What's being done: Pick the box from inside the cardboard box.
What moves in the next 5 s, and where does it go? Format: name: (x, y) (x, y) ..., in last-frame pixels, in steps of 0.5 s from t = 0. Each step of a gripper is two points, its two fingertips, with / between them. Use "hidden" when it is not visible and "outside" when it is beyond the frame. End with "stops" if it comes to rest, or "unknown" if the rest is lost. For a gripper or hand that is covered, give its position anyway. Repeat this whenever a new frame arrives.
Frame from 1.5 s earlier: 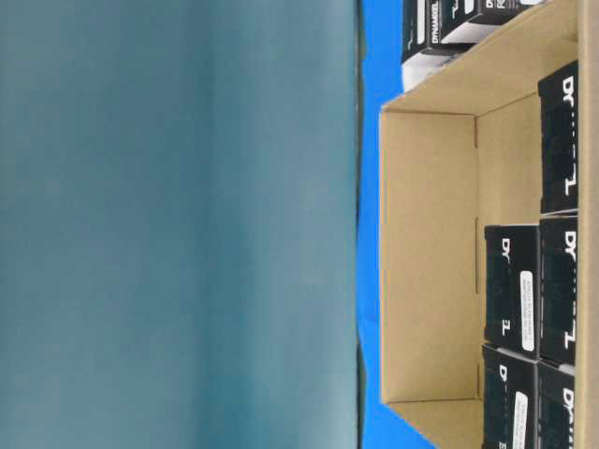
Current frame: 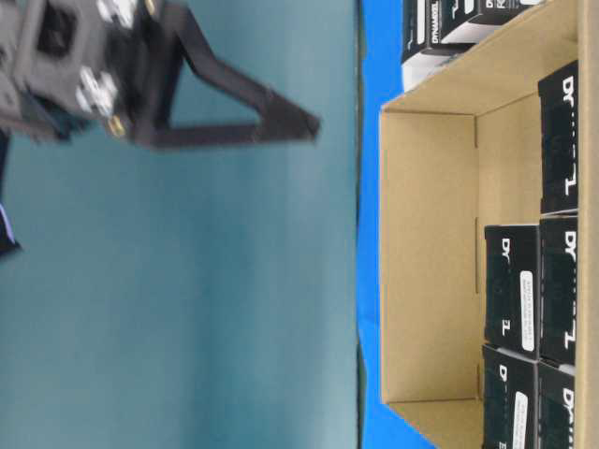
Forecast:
black and white Dynamixel box: (533, 289) (533, 289) (533, 289) (533, 289) (533, 289) (527, 288) (521, 287) (519, 286) (514, 284) (487, 276) (377, 185)
black robot gripper: (317, 126)/(309, 128) (387, 195)/(377, 194) (458, 262)/(445, 258) (509, 295)/(490, 286) (530, 301)/(505, 291) (523, 302)/(501, 292) (515, 302)/(497, 293) (554, 298)/(513, 287) (558, 302)/(519, 288) (523, 296)/(492, 281) (407, 202)/(384, 193)

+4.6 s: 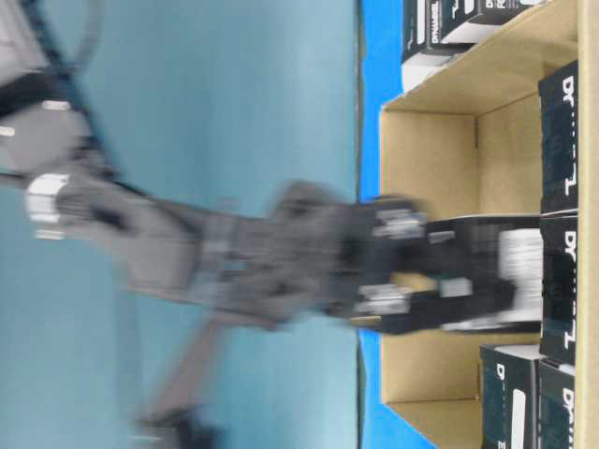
black and white Dynamixel box: (480, 274) (351, 163) (221, 51) hidden hidden hidden hidden hidden hidden hidden hidden
black robot gripper: (515, 295)/(485, 279) (380, 179)/(358, 171) (245, 63)/(232, 64) outside outside outside outside outside outside outside outside

